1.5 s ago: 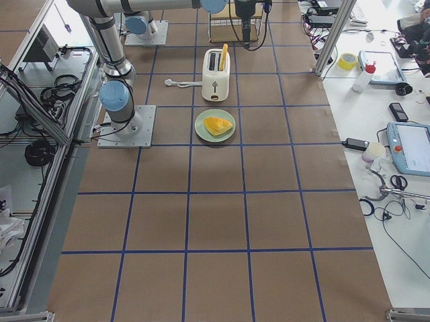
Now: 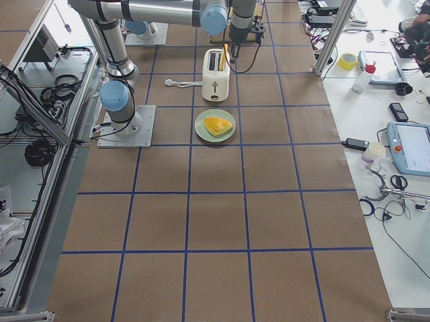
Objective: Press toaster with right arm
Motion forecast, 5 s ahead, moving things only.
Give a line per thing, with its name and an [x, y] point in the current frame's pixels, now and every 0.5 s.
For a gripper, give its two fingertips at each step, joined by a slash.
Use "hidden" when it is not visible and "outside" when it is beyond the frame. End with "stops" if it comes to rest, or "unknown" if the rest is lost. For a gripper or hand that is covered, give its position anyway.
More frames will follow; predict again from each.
robot gripper: [232, 62]/[234, 62] [225, 74]/[227, 75] [219, 83]/[222, 84] [217, 85]/[220, 85] [216, 86]/[219, 87] [216, 88]/[218, 88] [215, 89]/[218, 90] [215, 90]/[218, 91] [215, 91]/[218, 92] [215, 92]/[218, 92] [222, 88]/[225, 88]

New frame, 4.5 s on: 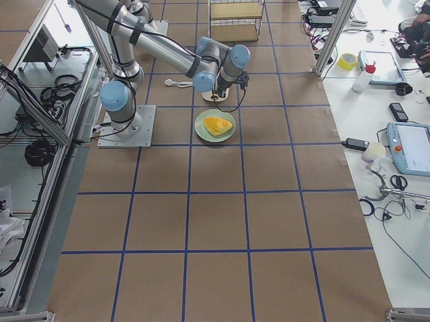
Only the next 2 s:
robot gripper: [215, 92]/[218, 93] [222, 88]/[225, 88] [229, 77]/[232, 77] [236, 63]/[238, 63] [243, 50]/[244, 50]

